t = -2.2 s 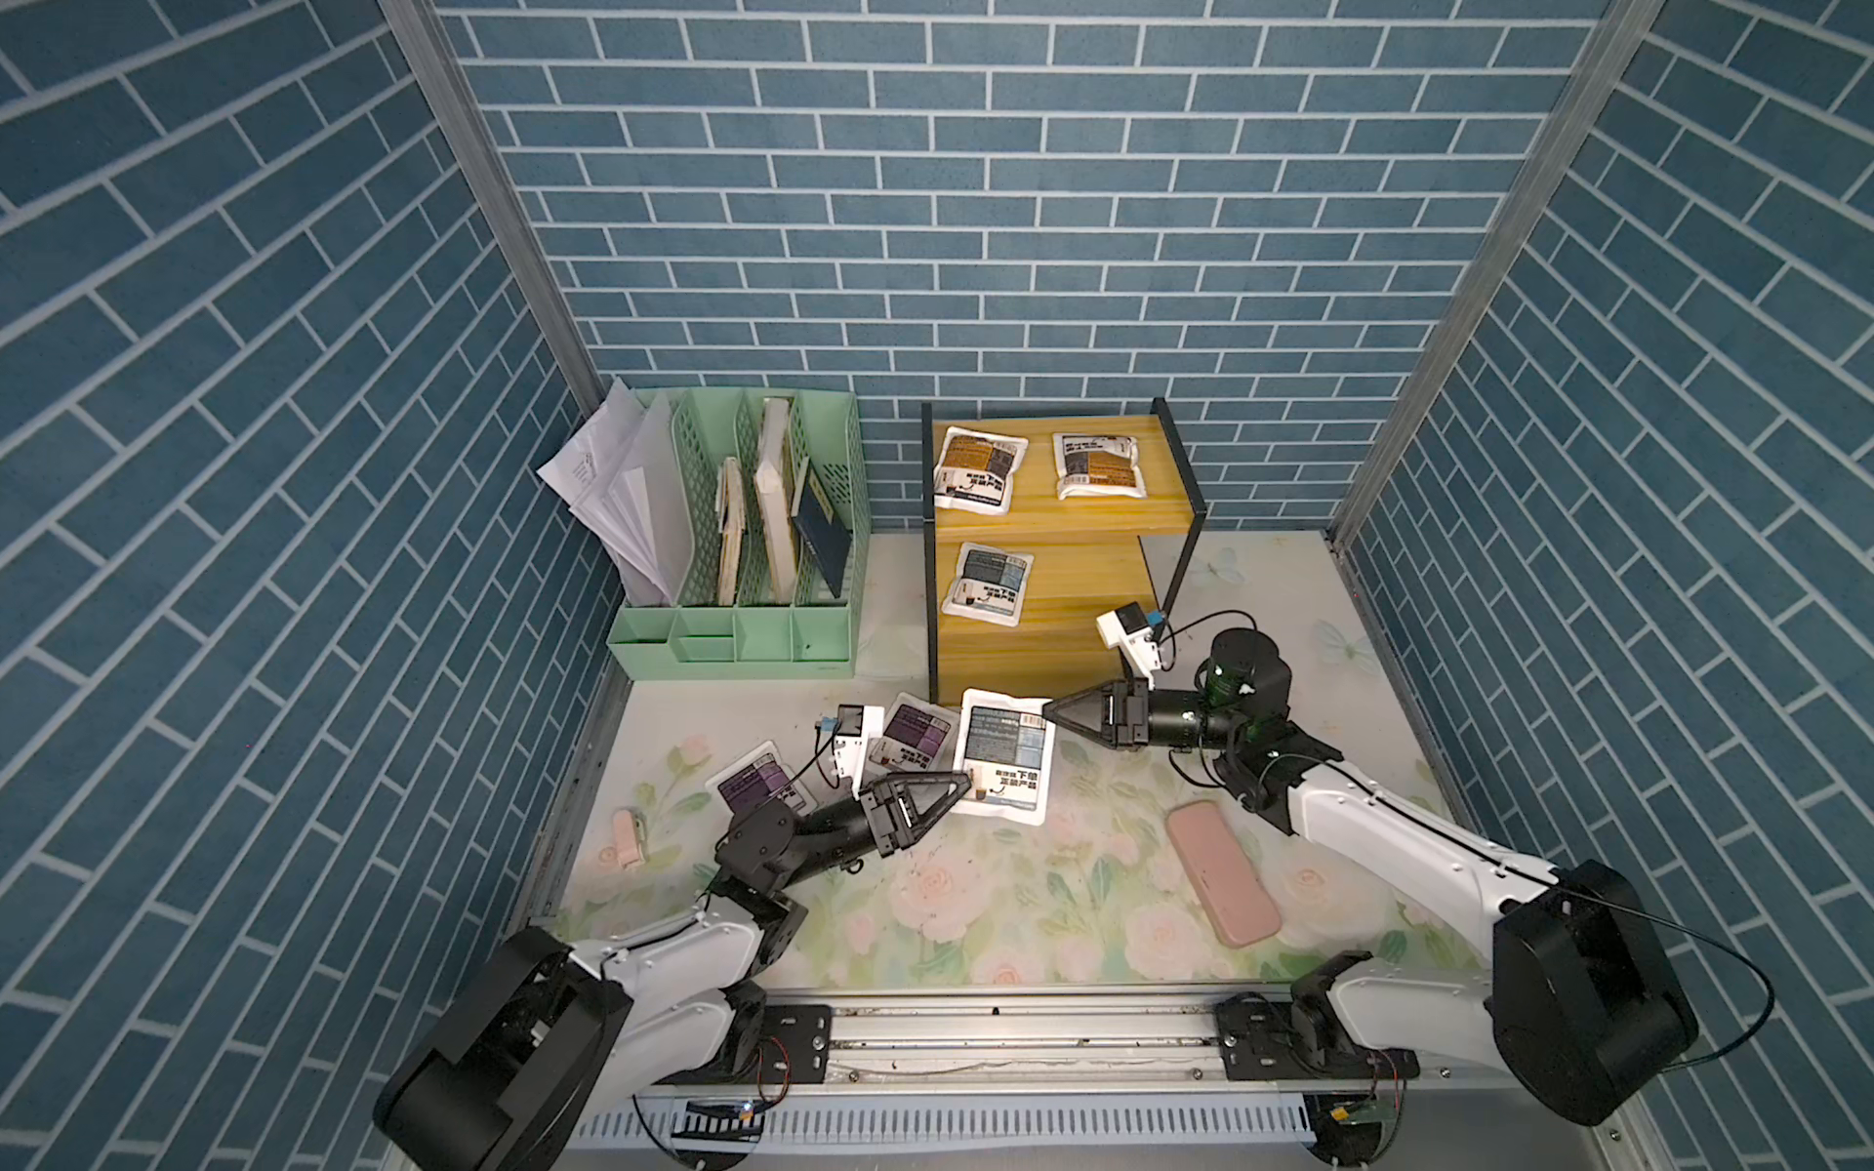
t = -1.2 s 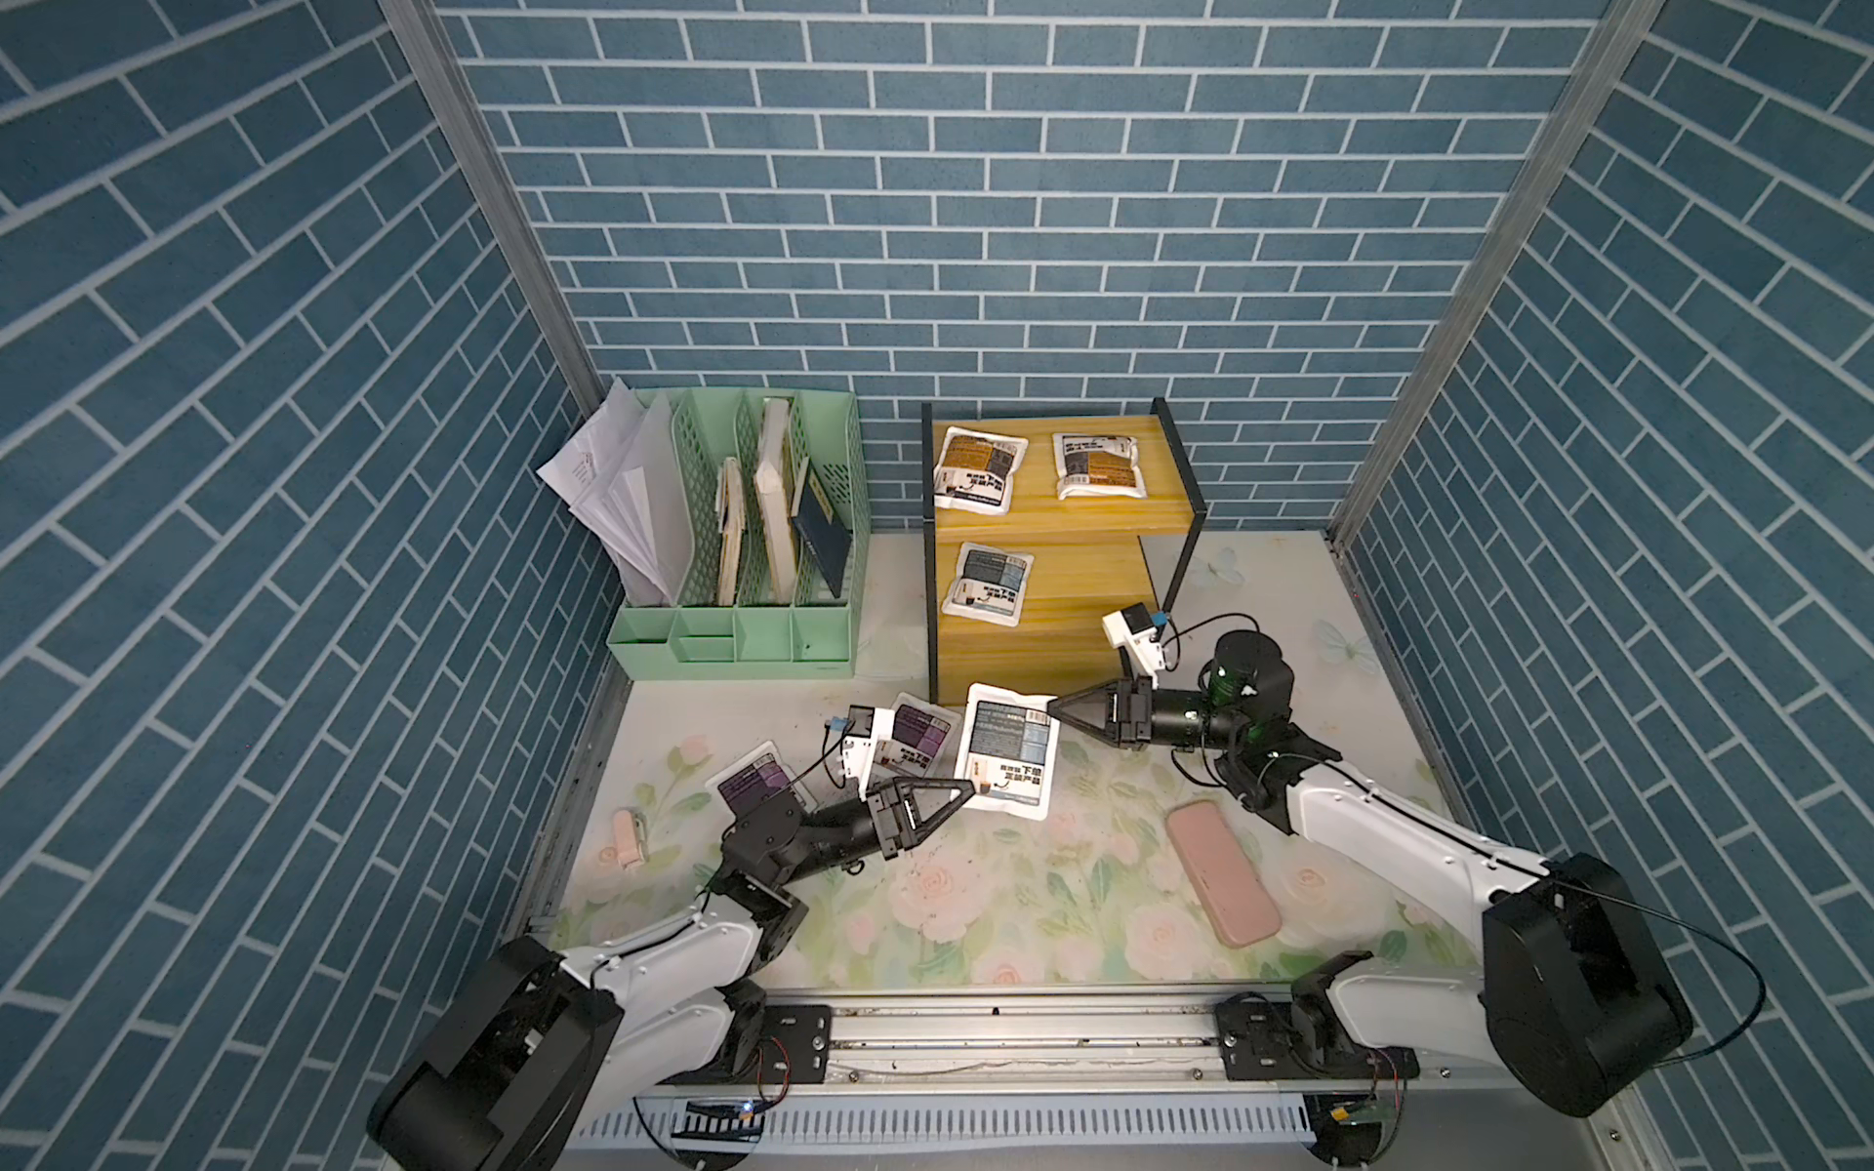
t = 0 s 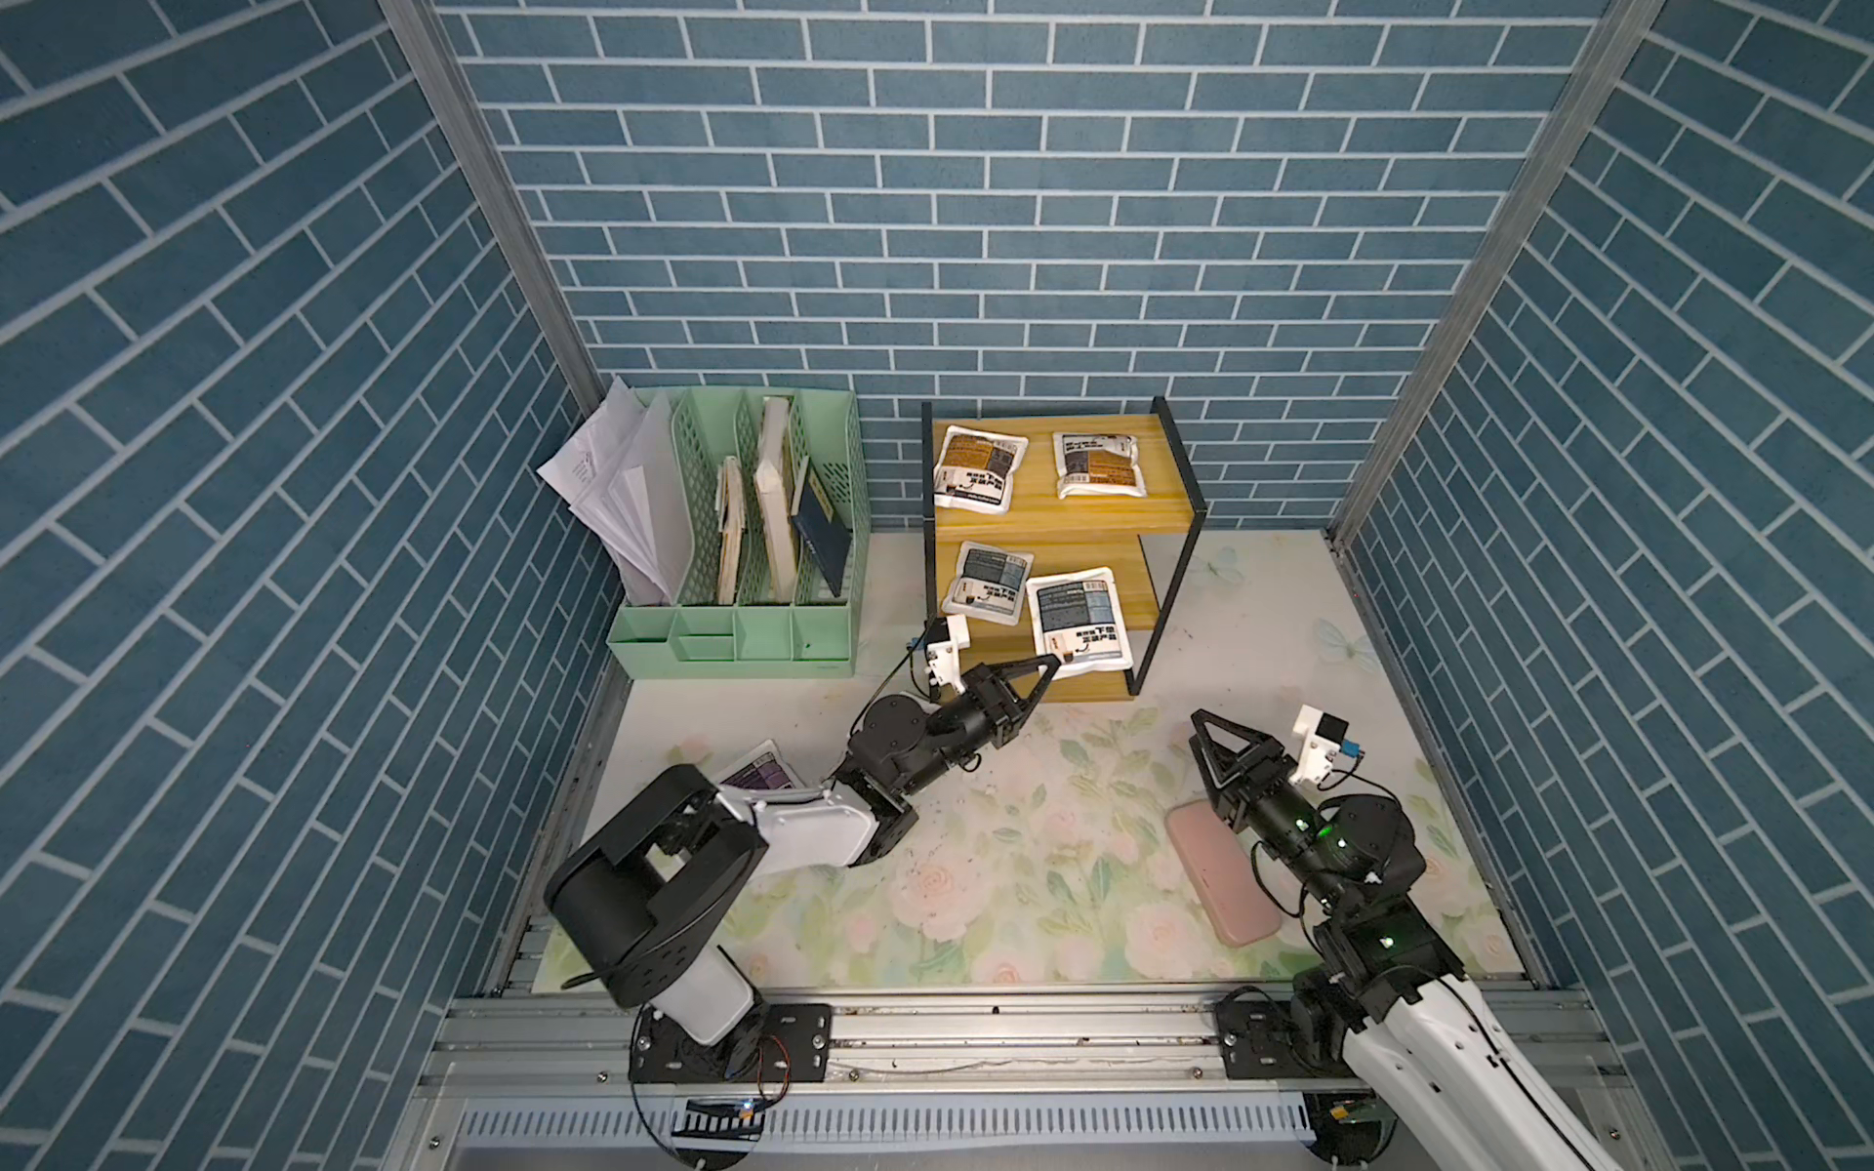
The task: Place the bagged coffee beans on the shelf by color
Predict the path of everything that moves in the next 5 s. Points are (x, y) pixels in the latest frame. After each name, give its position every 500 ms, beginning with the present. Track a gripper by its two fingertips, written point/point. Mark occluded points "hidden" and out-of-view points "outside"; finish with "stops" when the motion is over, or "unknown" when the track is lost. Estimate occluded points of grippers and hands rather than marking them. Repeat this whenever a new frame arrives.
grey-label coffee bag: (1081, 621) (1092, 615) (1092, 618) (1086, 624) (1086, 622) (1086, 621) (1087, 610) (1089, 584) (1095, 568) stops
robot's left gripper: (1056, 664)/(1057, 662) (1071, 651)/(1072, 648) (1071, 654)/(1072, 652) (1071, 659)/(1071, 657) (1070, 654)/(1071, 652) (1069, 656)/(1070, 654) (1067, 651)/(1068, 649) (1050, 641)/(1058, 629) (973, 641)/(984, 634) (927, 666)/(941, 659) (831, 699)/(846, 688)
robot's right gripper: (1196, 715)/(1193, 738) (1143, 665)/(1142, 678) (1108, 661)/(1108, 669) (1107, 640)/(1106, 669) (1098, 651)/(1098, 680) (1091, 662)/(1091, 665) (1092, 656)/(1092, 657) (1099, 607)/(1099, 608) (1093, 595)/(1093, 596) (1092, 581)/(1093, 605) (1089, 700)/(1096, 723)

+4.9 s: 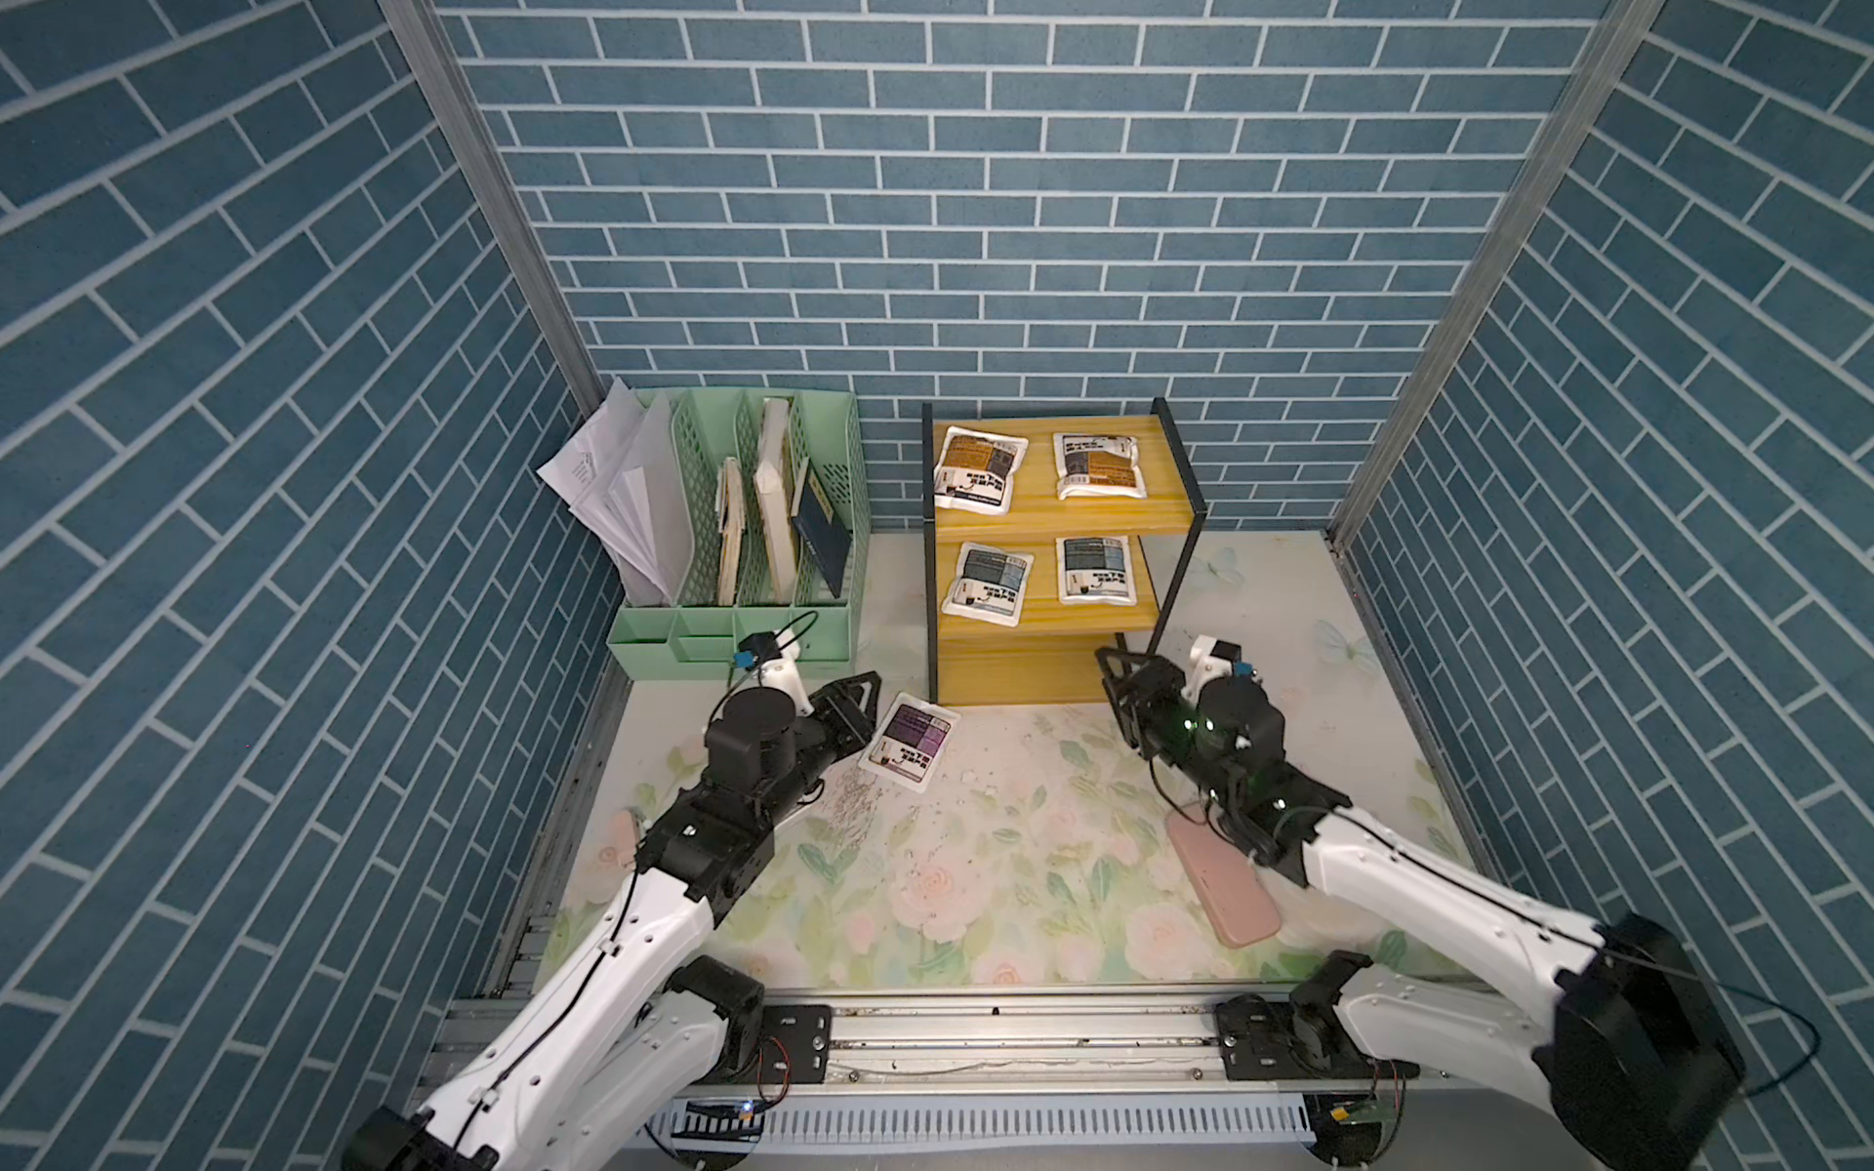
purple-label coffee bag: (911, 741) (911, 741) (911, 741) (913, 748) (982, 785) (995, 799) (995, 799) (995, 799) (995, 799) (993, 797) (999, 779)
robot's left gripper: (862, 686)/(879, 677) (843, 741)/(854, 733) (861, 744)/(870, 737) (865, 766)/(874, 760) (880, 810)/(895, 801) (940, 839)/(948, 837) (958, 808)/(963, 806) (962, 800)/(964, 799) (959, 803)/(961, 802) (957, 804)/(959, 803) (908, 726)/(929, 722)
robot's right gripper: (1099, 650)/(1105, 677) (1009, 771)/(1022, 786) (936, 749)/(945, 759) (932, 752)/(933, 752) (1007, 784)/(1007, 784) (1018, 780)/(1038, 788) (1072, 828)/(1092, 845) (1046, 807)/(1068, 830) (1023, 819)/(1034, 833) (1021, 823)/(1023, 826) (1028, 805)/(1028, 806)

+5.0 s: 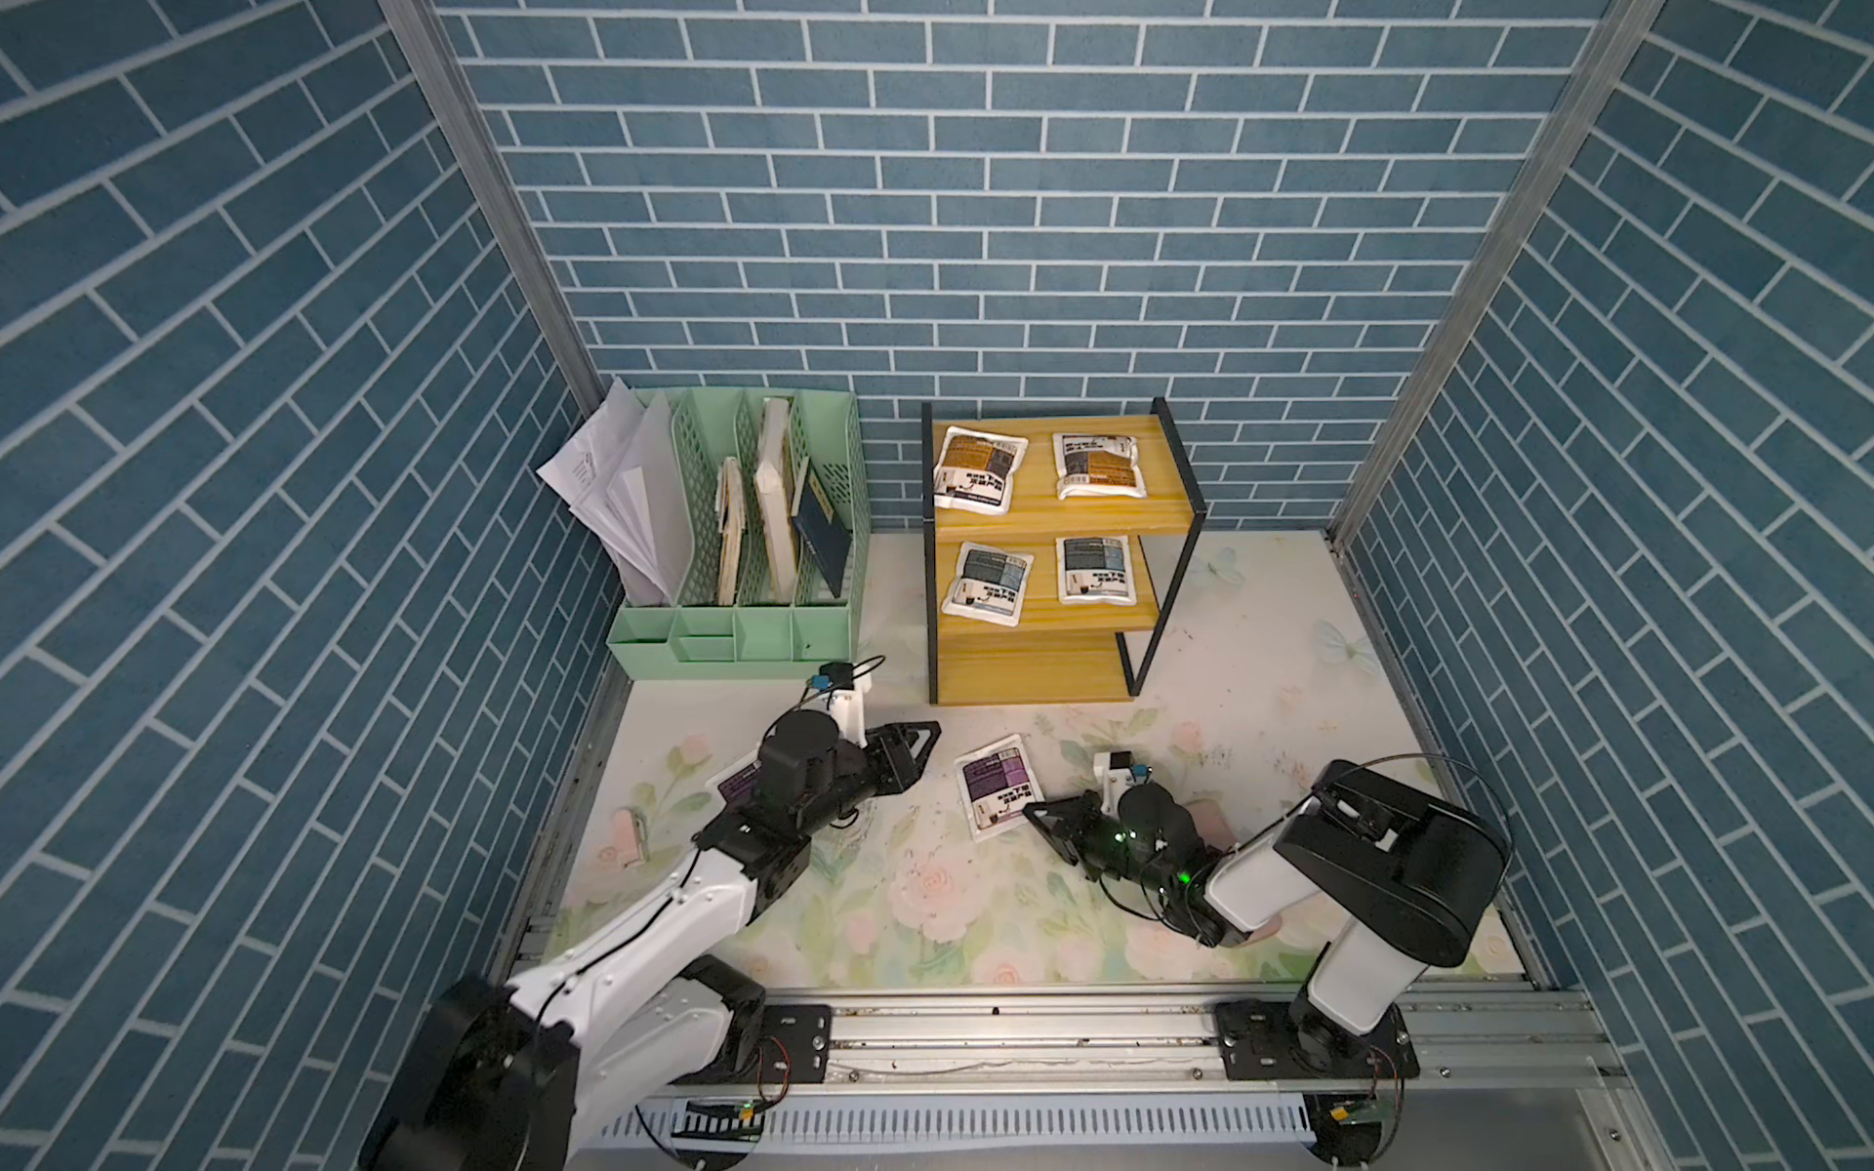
purple-label coffee bag: (998, 785) (1006, 704) (975, 660) stops
robot's left gripper: (917, 733)/(938, 729) (846, 730)/(870, 722) (838, 739)/(863, 732) (837, 744)/(862, 737) (836, 748)/(861, 741) (816, 752)/(848, 740) (696, 791)/(718, 757) (698, 792)/(712, 759) (701, 796)/(714, 765) (702, 799)/(714, 770) (712, 780)/(725, 759)
robot's right gripper: (1027, 809)/(1028, 810) (1026, 720)/(1026, 721) (992, 676)/(992, 676) (991, 663)/(991, 663) (985, 665)/(987, 668) (997, 666)/(1008, 685) (989, 793)/(1004, 808) (815, 795)/(833, 810) (781, 773)/(806, 797) (806, 788)/(835, 816) (787, 808)/(813, 831)

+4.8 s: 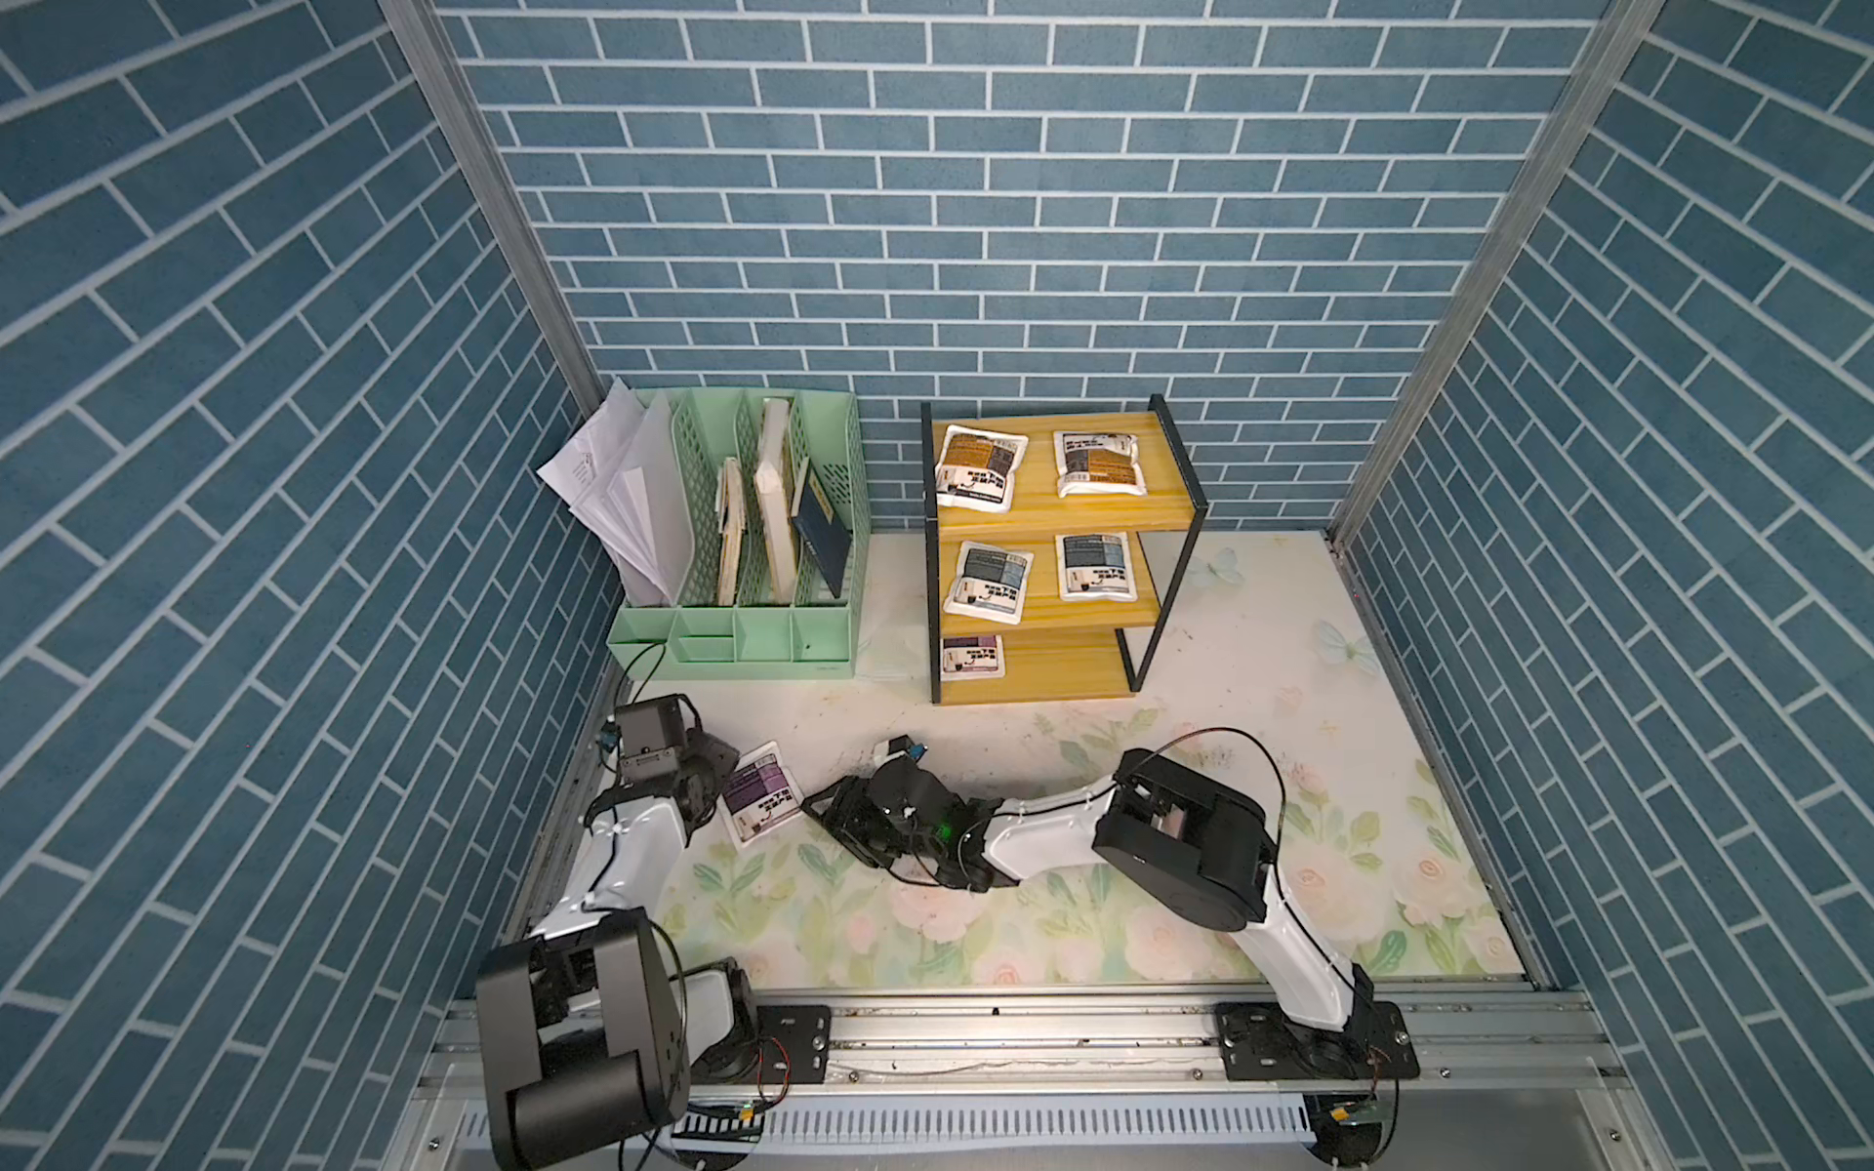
purple-label coffee bag: (758, 793) (760, 791) (766, 786) (811, 771) (906, 737) (1000, 703) (1056, 679) (1052, 671) stops
robot's left gripper: (706, 778)/(720, 755) (728, 795)/(740, 775) (729, 795)/(740, 776) (689, 738)/(705, 714) (678, 749)/(696, 726) (678, 749)/(696, 727) (679, 748)/(698, 726) stops
robot's right gripper: (801, 807)/(826, 830) (768, 799)/(792, 822) (781, 802)/(786, 807) (845, 802)/(846, 804) (1036, 770)/(1038, 771) (1091, 744)/(1093, 745) (1070, 684)/(1071, 685) (1055, 669)/(1056, 671) (1054, 660)/(1064, 672) (1087, 678)/(1106, 704) (1099, 741)/(1103, 763)

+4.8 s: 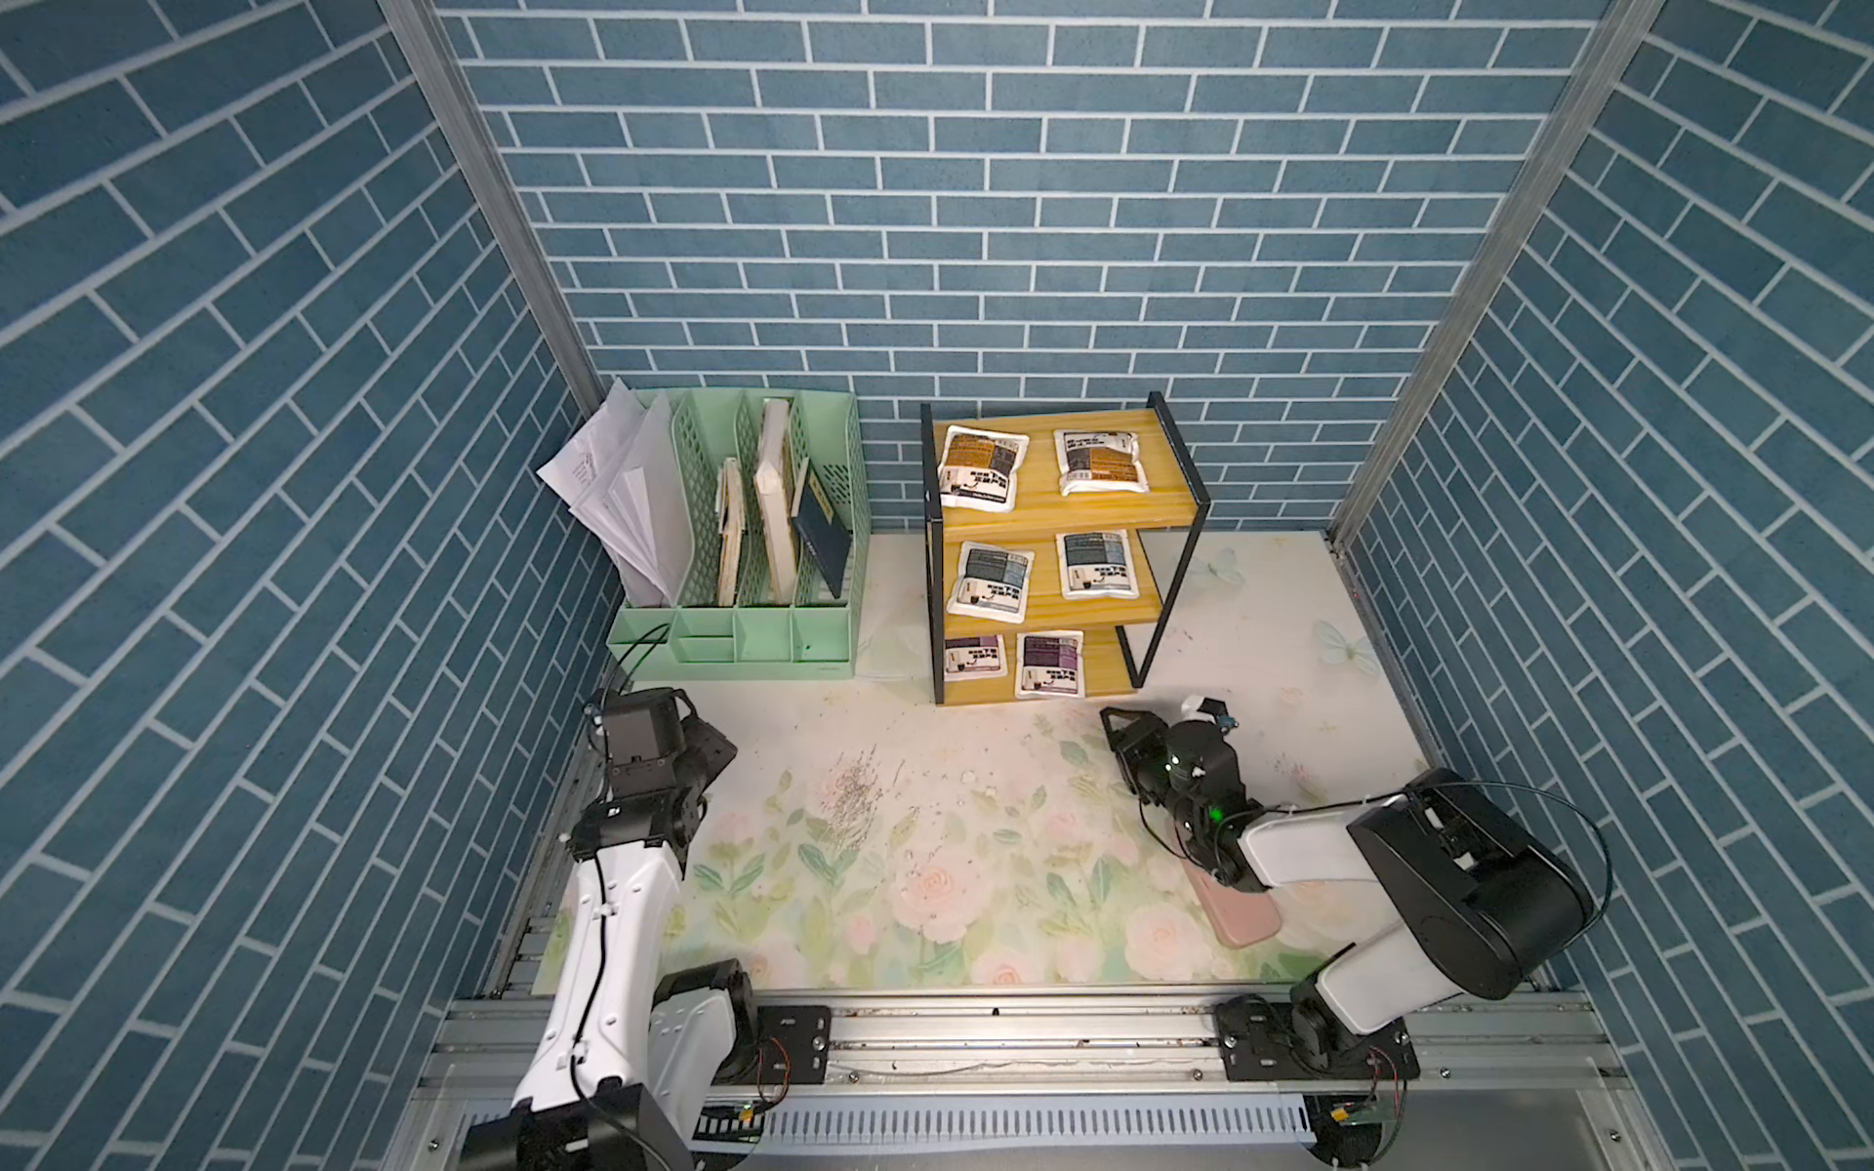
purple-label coffee bag: (1051, 662) (1051, 662) (1051, 662) (1051, 662) (1054, 654) (1059, 642) (1067, 631) stops
robot's left gripper: (689, 754)/(709, 732) (690, 756)/(710, 734) (689, 759)/(708, 738) (689, 760)/(709, 738) (689, 762)/(710, 740) (691, 763)/(711, 742) (700, 768)/(720, 747) (703, 769)/(723, 748) (722, 763)/(743, 743) (883, 755)/(905, 755) (995, 717)/(1008, 722)
robot's right gripper: (1104, 710)/(1114, 734) (1068, 711)/(1071, 727) (1063, 700)/(1065, 711) (1062, 696)/(1062, 698) (1067, 690)/(1067, 691) (1067, 675)/(1067, 676) (1082, 652)/(1083, 653) (1078, 647)/(1080, 651) (1083, 645)/(1096, 665) (1123, 693)/(1130, 702) (1091, 669)/(1093, 674)

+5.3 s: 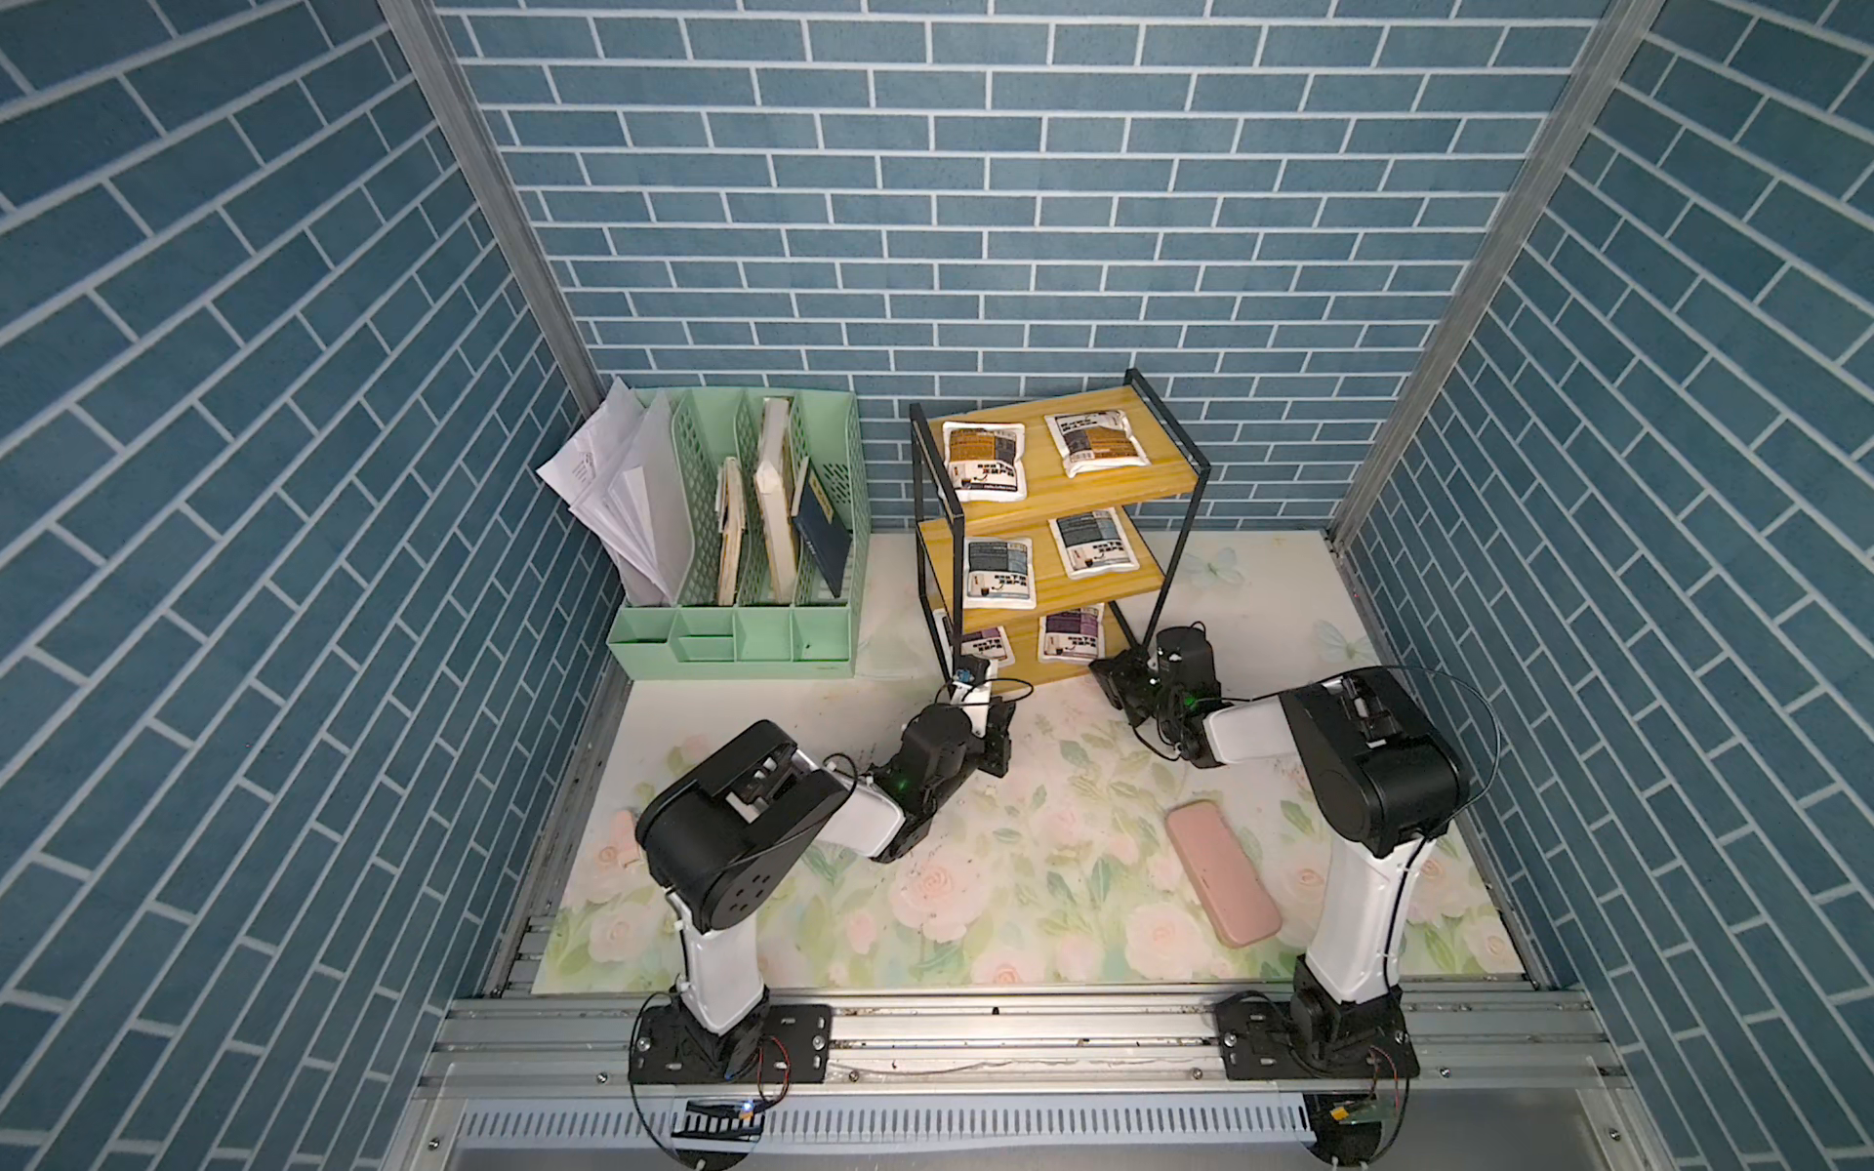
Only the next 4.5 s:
robot's left gripper: (1000, 700)/(1013, 704) (971, 695)/(983, 697) (964, 687)/(976, 689) (939, 680)/(951, 680) (916, 660)/(932, 658) (803, 674)/(874, 664) (676, 735)/(751, 705) (696, 712)/(771, 693) (699, 695)/(773, 675) (699, 695)/(773, 676)
robot's right gripper: (1090, 664)/(1091, 666) (1093, 653)/(1094, 655) (1106, 659)/(1108, 663) (1222, 690)/(1234, 712) (1218, 717)/(1253, 761) (1274, 694)/(1343, 728) (1233, 704)/(1309, 708) (1236, 688)/(1313, 691) stops

